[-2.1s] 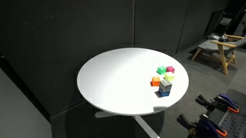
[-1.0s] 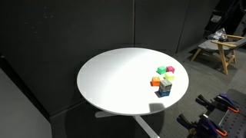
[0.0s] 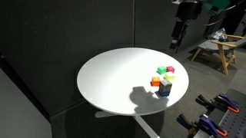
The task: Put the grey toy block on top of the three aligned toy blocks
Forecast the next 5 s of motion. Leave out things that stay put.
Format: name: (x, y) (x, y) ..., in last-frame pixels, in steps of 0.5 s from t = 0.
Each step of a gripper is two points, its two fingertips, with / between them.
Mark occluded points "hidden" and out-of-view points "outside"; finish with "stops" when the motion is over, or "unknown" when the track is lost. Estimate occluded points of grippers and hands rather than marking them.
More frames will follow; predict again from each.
gripper: (178, 47)/(173, 49) (171, 56)/(168, 61) (169, 59)/(163, 63) (170, 61)/(161, 65) (172, 64)/(162, 69) (173, 68)/(162, 73) (173, 68)/(162, 73) (173, 69)/(162, 74) (172, 72)/(161, 77) (173, 74)/(162, 80) (172, 76)/(161, 81)

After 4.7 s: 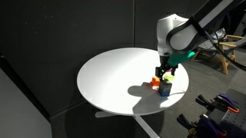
grey toy block: (166, 85) (166, 85) (166, 85) (166, 85) (166, 85) (166, 84) (167, 79) (168, 71) (168, 66) (167, 63) (169, 63)
gripper: (173, 75)/(162, 80) (171, 76)/(161, 82) (170, 78)/(159, 83) (170, 79)/(159, 84) (168, 82)/(162, 85) (168, 81)/(162, 84) (169, 76)/(163, 79) (171, 69)/(165, 71) (171, 63)/(165, 65) stops

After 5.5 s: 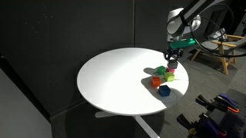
grey toy block: (173, 64) (173, 64) (172, 65) (170, 65) (169, 67) stops
gripper: (176, 63)/(170, 64) (177, 62)/(171, 63) (175, 63)/(169, 64) (174, 63)/(168, 64) (173, 63)/(166, 65) (175, 62)/(164, 64) (175, 61)/(164, 64) (181, 60)/(170, 64) (186, 60)/(175, 64) (192, 59)/(181, 64) (197, 55)/(186, 61)

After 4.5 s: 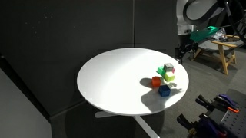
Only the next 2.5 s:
gripper: (192, 59)/(181, 64) (197, 55)/(186, 61) (199, 50)/(189, 55) (207, 40)/(198, 44) (212, 34)/(203, 38) (212, 34)/(202, 38)

